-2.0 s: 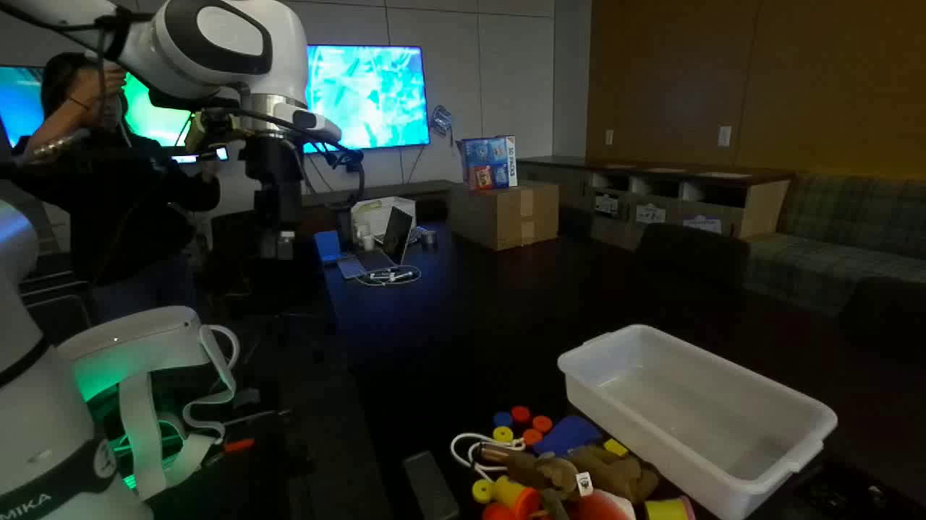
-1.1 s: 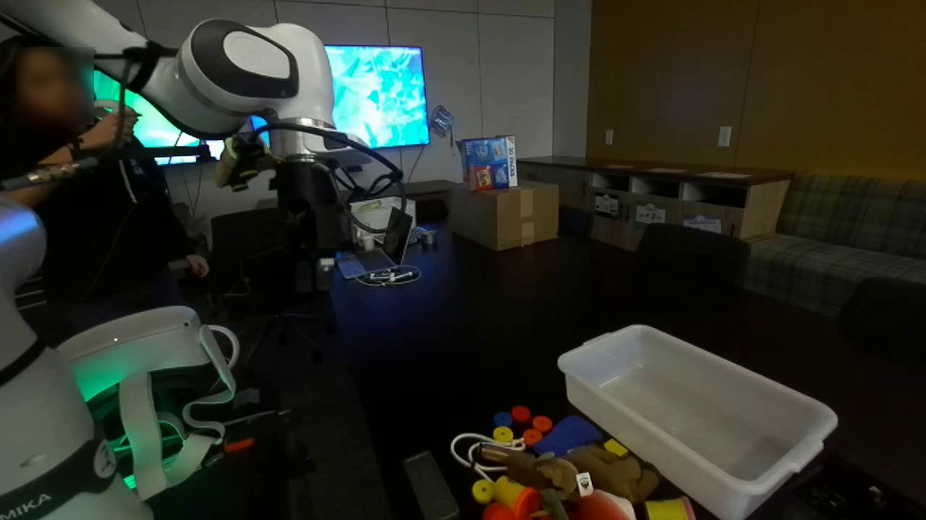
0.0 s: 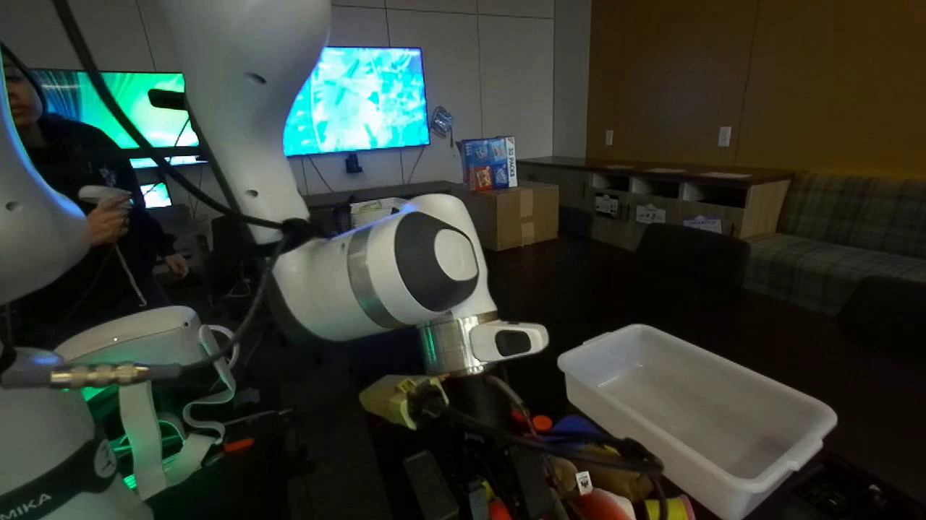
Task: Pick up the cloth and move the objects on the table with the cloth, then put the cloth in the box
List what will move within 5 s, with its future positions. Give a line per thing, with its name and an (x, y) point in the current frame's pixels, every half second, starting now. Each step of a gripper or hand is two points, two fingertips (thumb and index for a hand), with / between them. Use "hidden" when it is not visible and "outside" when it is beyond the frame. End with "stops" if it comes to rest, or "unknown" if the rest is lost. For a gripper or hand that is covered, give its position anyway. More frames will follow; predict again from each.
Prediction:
human hand on the left: (114, 202)/(129, 212) (110, 218)/(123, 226) (106, 231)/(116, 240) (88, 234)/(98, 245) outside outside outside outside outside (69, 194)/(81, 201) (95, 188)/(108, 196)

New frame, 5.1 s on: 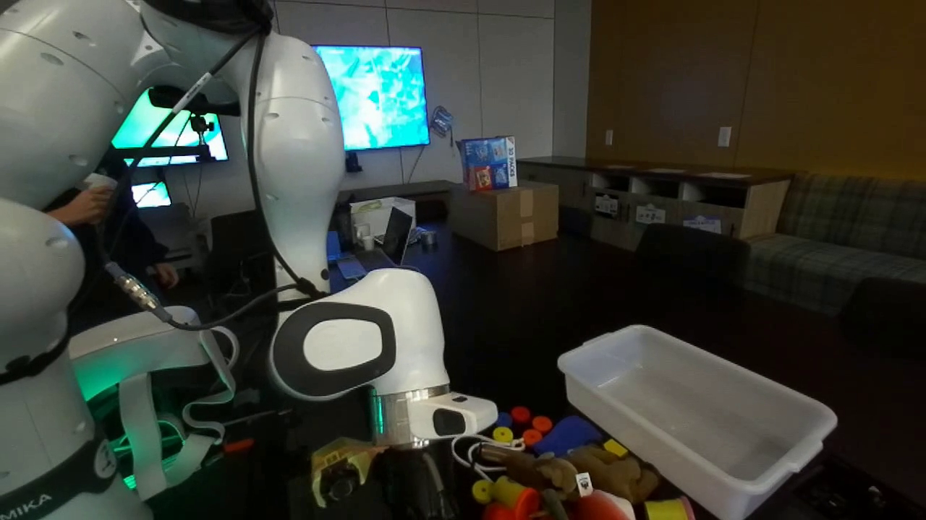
white cloth: hidden hidden (453, 511) (424, 481) (404, 444) (399, 397) (394, 350) (401, 329) (411, 346) (461, 414) (527, 482)
dark rectangular eraser: hidden hidden (409, 465) hidden hidden hidden (443, 358) stops
human hand on the left: (101, 186)/(114, 195) (140, 198)/(153, 205) (182, 196)/(195, 204) (215, 199)/(228, 205) (233, 191)/(246, 197) (231, 168)/(243, 175) (228, 145)/(240, 152) (178, 116)/(191, 123) (143, 109)/(157, 117) (127, 126)/(143, 133) (135, 170)/(149, 179)
human hand on the right: (175, 272)/(175, 285) outside (178, 266)/(178, 279) outside outside outside outside (200, 254)/(198, 266) (197, 255)/(196, 267) (192, 262)/(191, 274) outside
gripper: outside outside outside/(463, 518) (449, 467)/(444, 464) (414, 412)/(413, 411) (406, 362)/(407, 359) (402, 322)/(403, 318) (409, 304)/(406, 300) (420, 319)/(414, 316) (469, 378)/(463, 375) (537, 467)/(534, 461)

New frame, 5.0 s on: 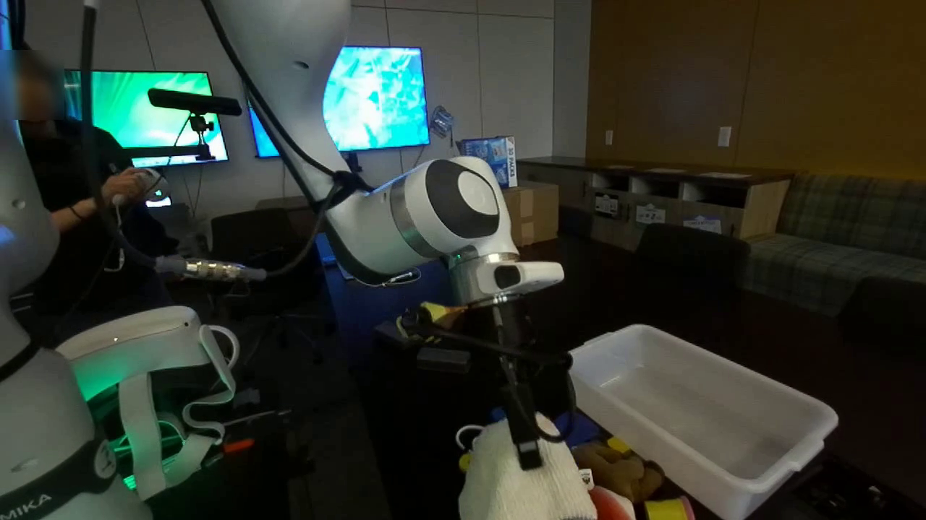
white cloth: (527, 482) (573, 503) (596, 508) (579, 506) (565, 505) (536, 490) (487, 461) (462, 427) (454, 391) (450, 375) (459, 371)
red plush radish: (593, 507) hidden (593, 507) (593, 507) (593, 507) (580, 499) (552, 482) (530, 468) (513, 455) stops
brown plush animal: (602, 471) (602, 471) (602, 471) (602, 471) (602, 471) (599, 465) (594, 452) (589, 445) stops
yellow tub with orange lid: hidden (513, 481) (511, 480) hidden hidden (518, 482) hidden hidden (512, 407) stops
flat blue toy: (570, 432) (570, 432) (570, 432) (570, 432) (570, 432) (572, 425) (575, 410) (576, 403) stops
white cord with colorful beads: (502, 436) (502, 436) (502, 436) (502, 436) (502, 436) (503, 427) (505, 408) (505, 394) (501, 384) stops
human hand on the left: (135, 170)/(149, 179) (155, 220)/(168, 230) (132, 248)/(145, 257) (121, 239)/(135, 248) (153, 234)/(167, 242) (192, 226)/(206, 234) (215, 213)/(228, 220) (229, 198)/(242, 205) (238, 182)/(250, 189) (203, 155)/(216, 161) (158, 117)/(172, 123)
gripper: (537, 467)/(534, 461) outside outside outside outside outside (489, 480)/(483, 481) (462, 420)/(456, 421) (446, 377)/(441, 377) (443, 354)/(438, 354) (451, 347)/(445, 346)

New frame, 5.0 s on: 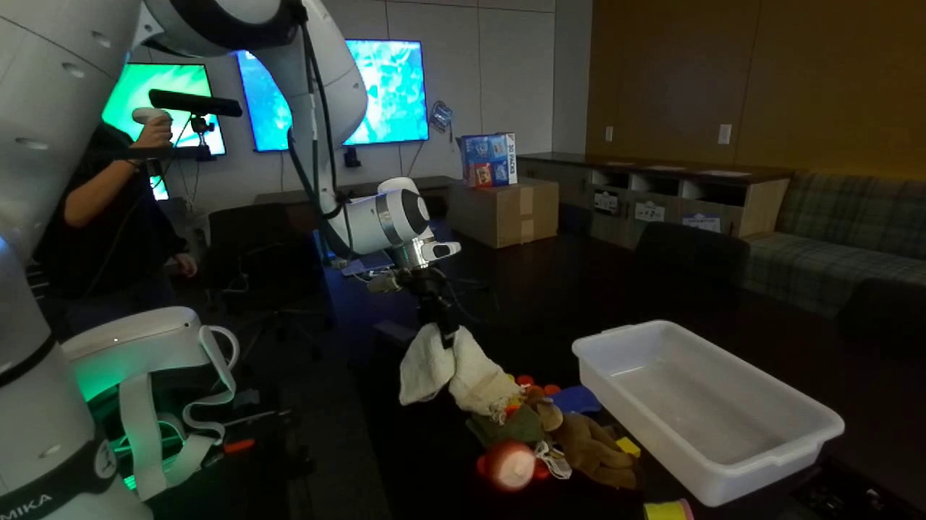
white cloth: (459, 371) (480, 400) (548, 457) (586, 482) (612, 496) (639, 510) (619, 495) (559, 453) (501, 406) (467, 381) (460, 366)
red plush radish: (508, 452) (508, 452) (508, 452) (510, 456) (514, 462) (517, 468) (506, 464) (485, 448) (447, 430) (426, 420) (424, 416)
brown plush animal: (584, 442) (584, 442) (584, 442) (584, 442) (584, 442) (584, 442) (574, 430) (519, 391) (466, 358) (440, 335) (436, 330)
yellow tub with orange lid: (512, 407) hidden (515, 416) (515, 417) (515, 418) (515, 419) (511, 416) (483, 404) (460, 380) (432, 364) (424, 357)
yellow tub with pink lid: (668, 510) (668, 510) (668, 510) hidden hidden hidden hidden hidden (536, 376) (513, 359) (511, 355)
small yellow block: (628, 445) (628, 445) (628, 445) hidden hidden hidden hidden (587, 397) stops
dark rectangular eraser: hidden (444, 347) (444, 347) (444, 347) (444, 347) (444, 347) (444, 347) (443, 345) (415, 328) (373, 327) (370, 325)
white cord with colorful beads: (501, 381) (492, 381) (492, 381) (491, 382) (490, 382) (489, 383) (486, 383) (465, 370) (426, 348) (410, 329) (407, 324)
human hand on the left: (158, 117)/(172, 123) (135, 136)/(150, 143) (169, 175)/(185, 183) (183, 194)/(199, 201) (189, 204)/(203, 212) (194, 215)/(207, 223) (214, 207)/(227, 214) (236, 199)/(247, 206) (255, 197)/(267, 203) (258, 190)/(270, 196) (238, 162)/(249, 168)
gripper: (451, 347)/(445, 346) (487, 375)/(482, 372) (568, 450)/(564, 445) outside/(659, 518) outside outside outside (577, 449)/(574, 445) (511, 403)/(510, 401) (477, 378)/(476, 376) (472, 357)/(471, 355)

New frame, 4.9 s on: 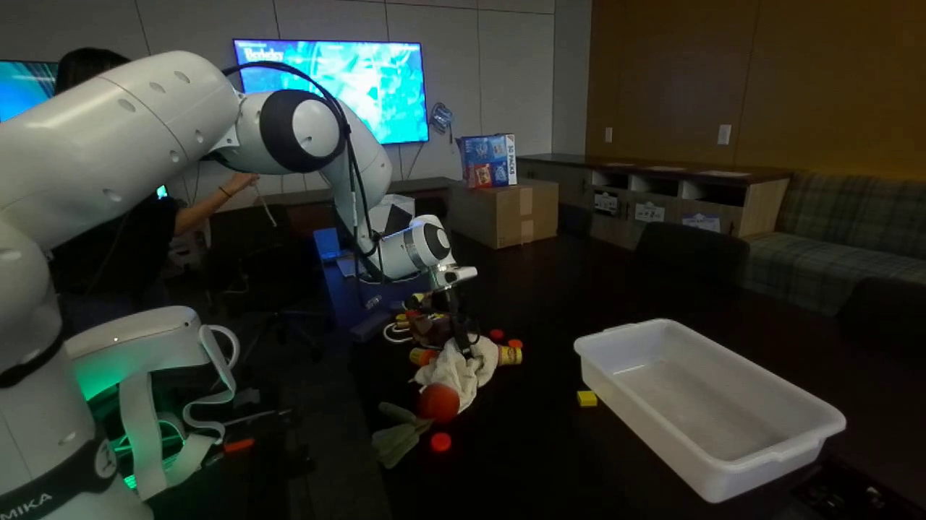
white cloth: (459, 368) (472, 355) (512, 354) (537, 452) (498, 510) (473, 502) (444, 474) (415, 414) (396, 367) (385, 341) (409, 329)
red plush radish: (424, 416) (424, 416) (424, 416) (424, 416) (424, 416) (424, 416) (430, 412) (427, 378) (414, 345) (406, 334) (415, 336)
yellow tub with orange lid: (424, 357) (424, 357) (424, 357) (424, 357) hidden hidden (427, 355) (424, 353) (426, 340) stops
human hand on the left: (247, 169)/(259, 175) (179, 127)/(191, 134) (124, 118)/(139, 126) (102, 168)/(118, 175) (142, 201)/(156, 208) (167, 196)/(180, 204) (192, 189)/(205, 196) (232, 187)/(244, 193) (244, 175)/(256, 181) (232, 146)/(244, 152) (210, 120)/(222, 127)
gripper: (471, 360)/(471, 359) (486, 326)/(485, 325) (515, 327)/(516, 326) (529, 426)/(536, 424) outside outside/(445, 515) (415, 457)/(410, 455) (395, 393)/(389, 391) (387, 347)/(382, 346) (386, 314)/(380, 314) (411, 296)/(405, 296)

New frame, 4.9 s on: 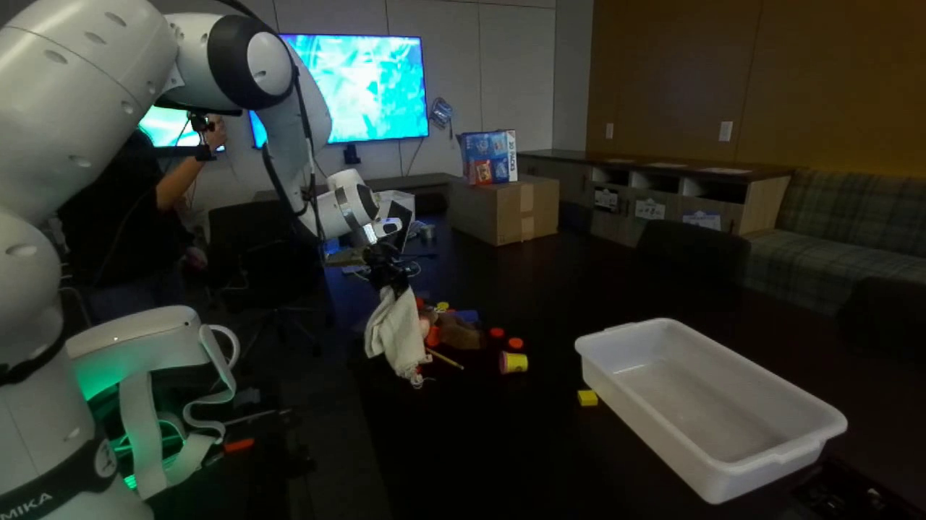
white cloth: (396, 332) (445, 320) (518, 332) (554, 397) (571, 445) (581, 458) (574, 438) (553, 402) (544, 387) (528, 371) (518, 354)
human hand on the left: (214, 120)/(226, 127) (198, 119)/(211, 126) (216, 139)/(229, 146) (241, 188)/(256, 194) (255, 227)/(268, 233) (262, 232)/(275, 238) (271, 221)/(284, 228) (280, 214)/(293, 220) (281, 215)/(294, 221) outside outside
gripper: (402, 301)/(396, 301) (443, 286)/(436, 284) (512, 294)/(504, 292) (551, 365)/(543, 362) (571, 445)/(563, 441) (591, 467)/(582, 464) (588, 442)/(581, 439) (558, 402)/(551, 401) (549, 386)/(542, 385) (523, 364)/(517, 364) (512, 327)/(505, 328)

